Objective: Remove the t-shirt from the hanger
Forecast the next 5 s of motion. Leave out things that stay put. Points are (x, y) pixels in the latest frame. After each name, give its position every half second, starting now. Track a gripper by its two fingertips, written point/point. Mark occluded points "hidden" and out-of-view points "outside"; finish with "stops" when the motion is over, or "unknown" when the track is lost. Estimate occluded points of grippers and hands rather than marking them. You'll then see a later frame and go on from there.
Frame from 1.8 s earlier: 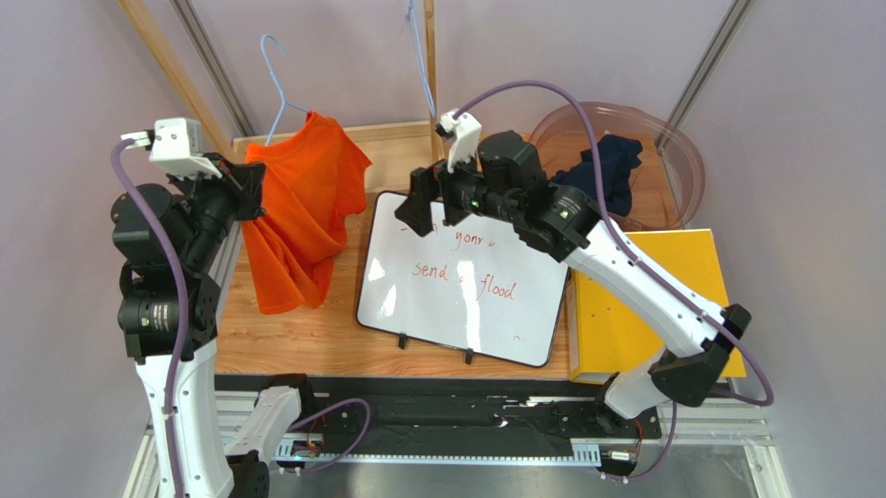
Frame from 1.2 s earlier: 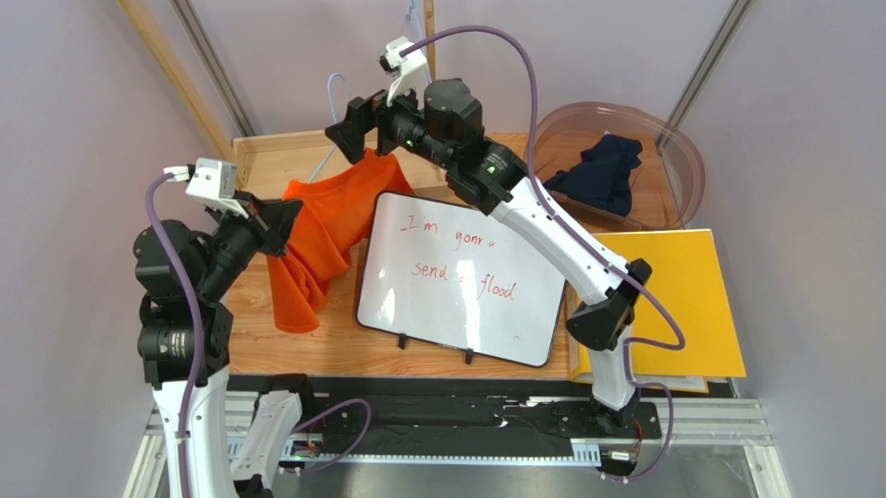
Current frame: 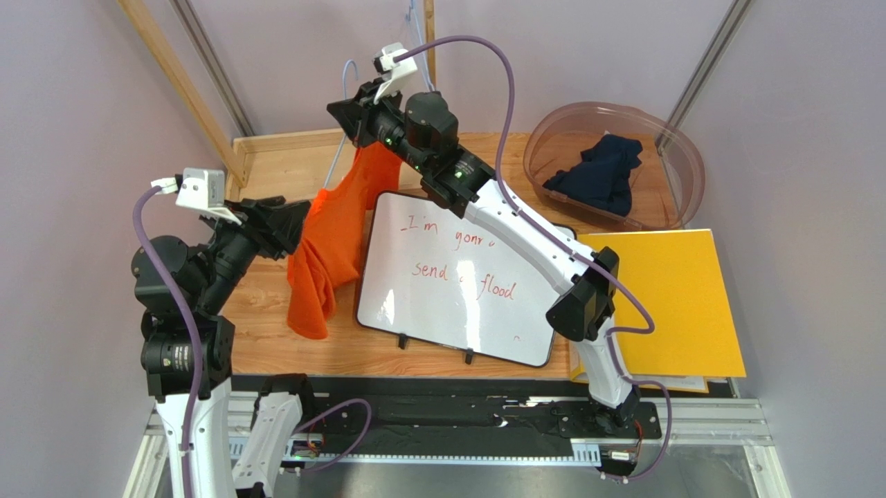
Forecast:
orange t-shirt: (341, 232) (345, 219) (341, 219) (327, 225) (318, 237) (311, 248) (321, 254) stops
light blue wire shirt hanger: (352, 142) (368, 127) (368, 127) (368, 124) (372, 122) (348, 151) (401, 177) (411, 194) (402, 196) (388, 188) (382, 186)
robot's left gripper: (285, 197)/(306, 199) (277, 239)/(313, 243) (296, 239)/(296, 239) (241, 257)/(241, 257) (223, 260)/(223, 260) (256, 182)/(256, 182) (265, 148)/(294, 140) (310, 161)/(333, 165) (366, 217)/(371, 232) (389, 233)/(391, 242) (400, 230)/(402, 232)
robot's right gripper: (336, 103)/(336, 103) (351, 87)/(351, 87) (353, 88)/(353, 88) (368, 87)/(368, 87) (383, 86)/(383, 86) (334, 120)/(335, 121) (382, 103)/(382, 103) (386, 132)/(387, 132) (378, 124)/(379, 124) (362, 118)/(362, 118) (352, 128)/(352, 128)

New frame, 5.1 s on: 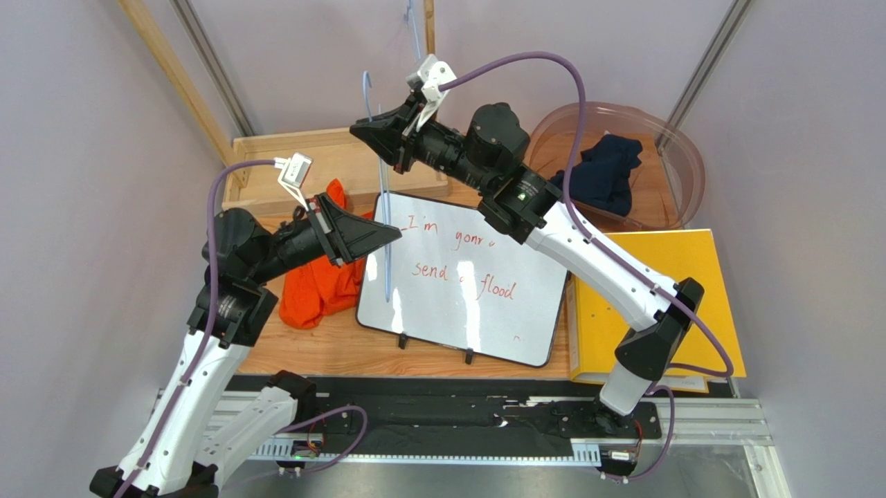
light blue wire shirt hanger: (381, 187) (381, 158) (344, 74) (372, 40) (396, 43) (389, 46) (383, 46) (388, 46) (383, 47) (381, 47) (389, 45)
spare light blue wire hanger: (418, 53) (428, 50) (421, 52) (429, 51) (433, 51) (440, 49) stops
robot's left gripper: (400, 230)/(400, 230) (404, 198)/(404, 198) (370, 109)/(370, 109) (381, 54)/(381, 54) (418, 67)/(418, 67) (407, 82)/(422, 70) (328, 122)/(359, 106) (312, 239)/(341, 213) (321, 279)/(345, 254) (330, 281)/(349, 256) (337, 268)/(340, 263)
robot's right gripper: (354, 126)/(355, 125) (384, 138)/(429, 118) (521, 161)/(566, 154) (565, 188)/(612, 184) (578, 192)/(625, 187) (580, 193)/(628, 188) (567, 200)/(614, 193) (554, 208)/(600, 198) (546, 210)/(591, 200) (535, 214)/(579, 202) (541, 215)/(584, 204)

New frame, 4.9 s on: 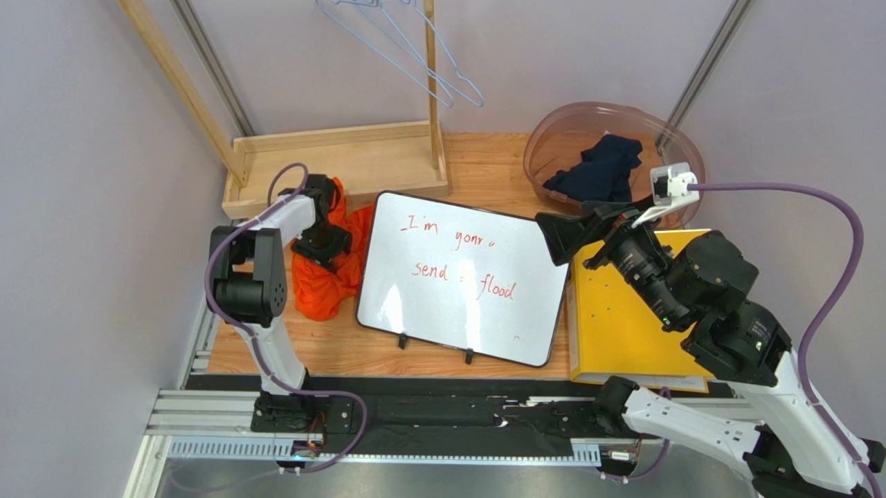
orange t-shirt: (328, 255) (320, 236) (351, 198) (412, 180) (434, 182) (455, 192) (493, 177) (595, 113) (659, 122) (648, 182) (644, 189)
robot's left gripper: (335, 272)/(346, 256) (324, 242)/(324, 242) (326, 185)/(326, 185) (404, 188)/(404, 188) (431, 204)/(431, 204) (442, 209)/(442, 211) (412, 204)/(420, 211) (380, 228)/(392, 236) (382, 235)/(394, 242) (391, 230)/(402, 236) (392, 230)/(403, 236)
robot's right gripper: (536, 214)/(580, 204) (526, 213)/(569, 202) (450, 223)/(490, 204) (405, 229)/(435, 195) (420, 216)/(454, 181) (443, 208)/(445, 207) (477, 200)/(478, 199) (591, 111)/(593, 111) (672, 129)/(673, 129) (639, 186)/(640, 187) (633, 188)/(652, 197)

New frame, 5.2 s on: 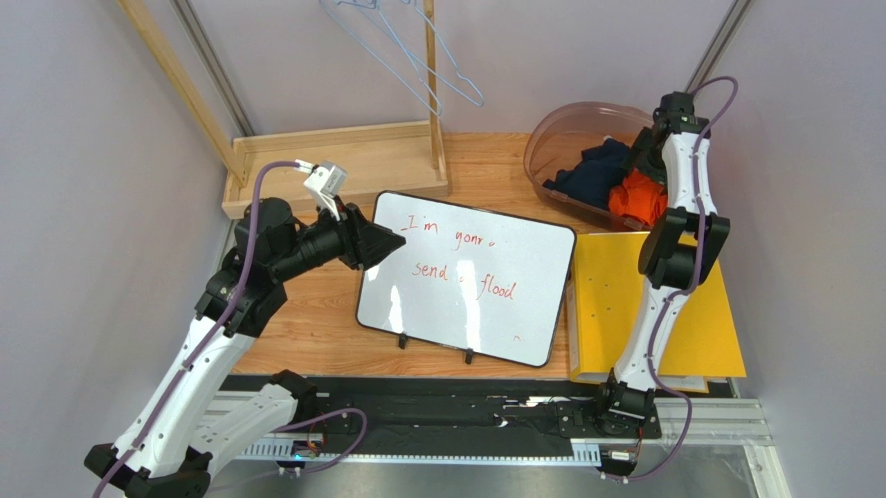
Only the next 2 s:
robot's left gripper: (393, 233)/(404, 239) (410, 248)/(419, 253) (413, 292)/(420, 298) (406, 325)/(409, 334) (407, 335)/(410, 342)
robot's right gripper: (631, 177)/(663, 193) (594, 157)/(637, 170) (490, 262)/(520, 254) (486, 338)/(497, 324) (497, 328)/(510, 320)

